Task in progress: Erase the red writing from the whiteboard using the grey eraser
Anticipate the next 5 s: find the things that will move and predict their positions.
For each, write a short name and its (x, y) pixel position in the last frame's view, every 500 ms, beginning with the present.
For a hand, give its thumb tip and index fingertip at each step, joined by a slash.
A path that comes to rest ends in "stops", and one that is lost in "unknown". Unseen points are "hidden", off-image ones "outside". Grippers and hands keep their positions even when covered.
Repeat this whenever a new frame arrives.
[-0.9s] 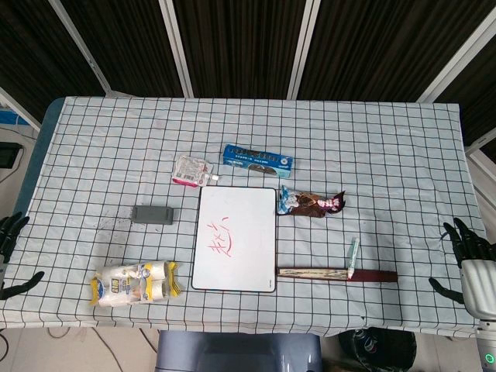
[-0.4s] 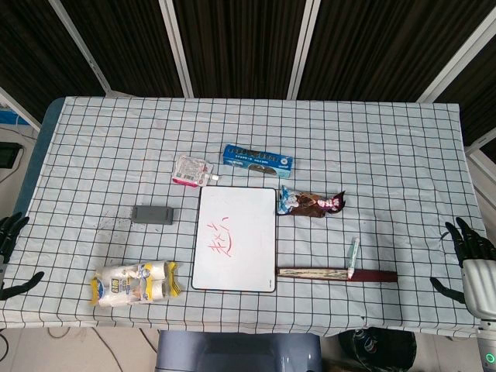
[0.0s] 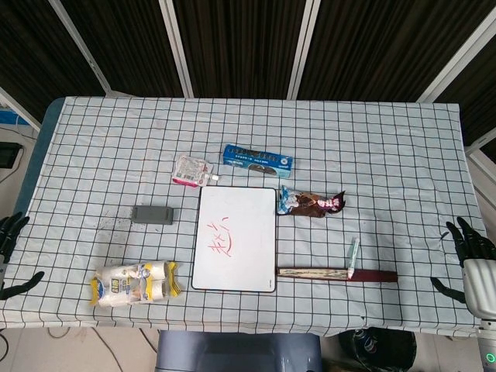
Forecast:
grey eraser: (153, 215) (153, 215) (153, 215) (153, 215) (153, 215) (153, 215) (153, 215) (153, 215) (154, 215) (174, 205) (204, 201)
left robot hand: (43, 273)/(29, 218) (53, 270)/(42, 216) (85, 245)/(89, 192) (113, 230)/(124, 184) (131, 228)/(144, 193) (140, 226)/(153, 197) (144, 226)/(155, 201) (145, 226)/(156, 203) (145, 226)/(157, 204) (164, 216)/(176, 194) (192, 211)/(207, 190)

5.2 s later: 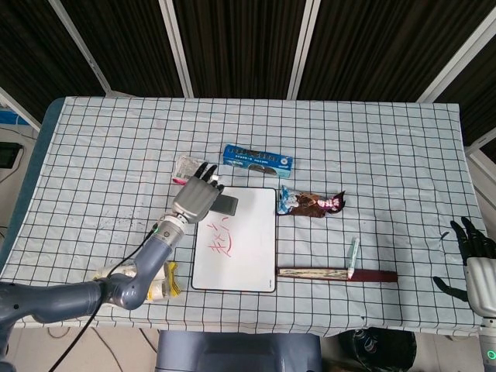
grey eraser: (217, 202) (224, 210) (226, 221) (224, 239) (222, 251) (220, 235) (211, 213) (186, 202) (129, 202) (126, 208) (125, 215)
left robot hand: (205, 212)/(221, 191) (211, 219)/(229, 198) (213, 229)/(232, 210) (211, 246)/(232, 228) (209, 257)/(231, 240) (208, 242)/(228, 223) (199, 223)/(217, 202) (176, 213)/(190, 190) (119, 215)/(129, 190) (116, 219)/(128, 195) (108, 229)/(127, 183)

